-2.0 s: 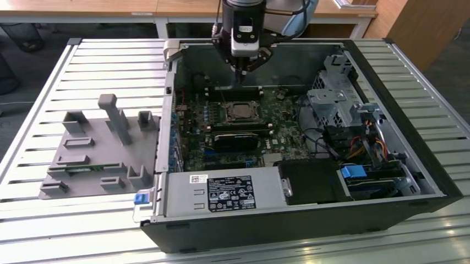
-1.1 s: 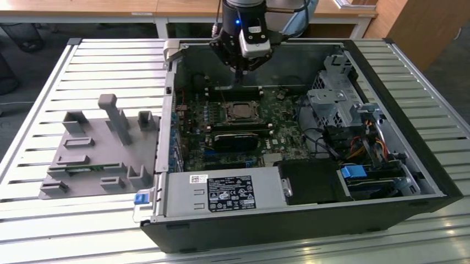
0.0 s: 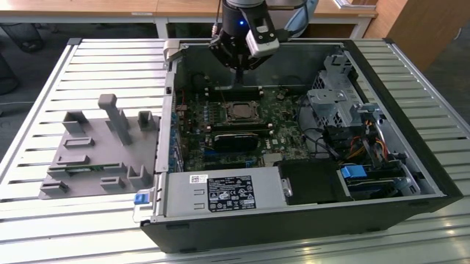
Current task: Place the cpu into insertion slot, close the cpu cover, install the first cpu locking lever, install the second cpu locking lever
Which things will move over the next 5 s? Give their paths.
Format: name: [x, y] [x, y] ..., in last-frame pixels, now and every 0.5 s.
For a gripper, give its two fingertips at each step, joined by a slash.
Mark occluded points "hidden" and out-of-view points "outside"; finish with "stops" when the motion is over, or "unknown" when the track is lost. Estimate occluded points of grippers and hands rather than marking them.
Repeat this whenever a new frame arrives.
gripper: [240, 82]/[239, 82] [239, 82]/[239, 82] [238, 83]/[237, 83] [234, 85]/[233, 85] [231, 88]/[231, 88] [230, 89]/[229, 89] [227, 90]/[227, 90] [224, 91]/[223, 91] [220, 92]/[220, 92] stops

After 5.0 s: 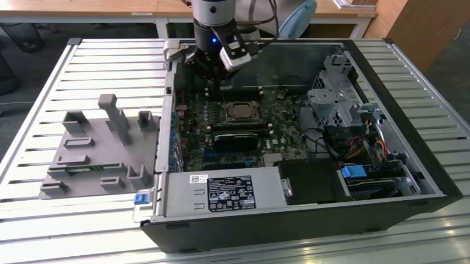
metal cpu locking lever: [223, 97] [223, 97] [223, 97] [223, 97] [224, 97] [225, 96] [228, 96] [232, 97] [236, 97] stops
gripper: [217, 92]/[217, 92] [215, 91]/[215, 91] [214, 90]/[214, 90] [214, 90]/[214, 90] [216, 89]/[215, 89] [219, 89]/[219, 89] [226, 89]/[226, 89] [233, 89]/[233, 89] [235, 87]/[235, 87] stops

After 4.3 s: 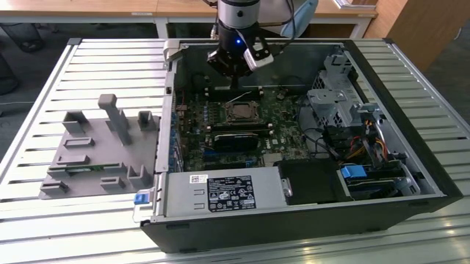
gripper: [235, 87]/[235, 87] [236, 88]/[236, 88] [238, 90]/[238, 90] [239, 92]/[239, 92] [241, 93]/[241, 93] [242, 93]/[242, 93] [243, 94]/[242, 94] [244, 94]/[244, 94] stops

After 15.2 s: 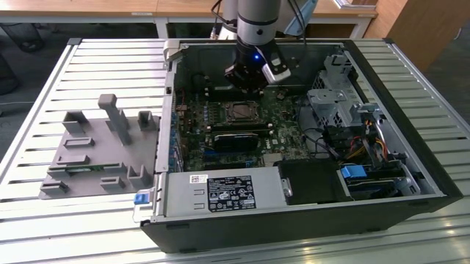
gripper: [249, 100]/[249, 100] [249, 101]/[249, 101] [250, 102]/[249, 102] [250, 103]/[250, 103] [250, 100]/[250, 100] [251, 99]/[250, 99] [251, 102]/[251, 102] [252, 106]/[252, 106] [252, 108]/[251, 108] [252, 111]/[252, 111] [253, 115]/[252, 115]

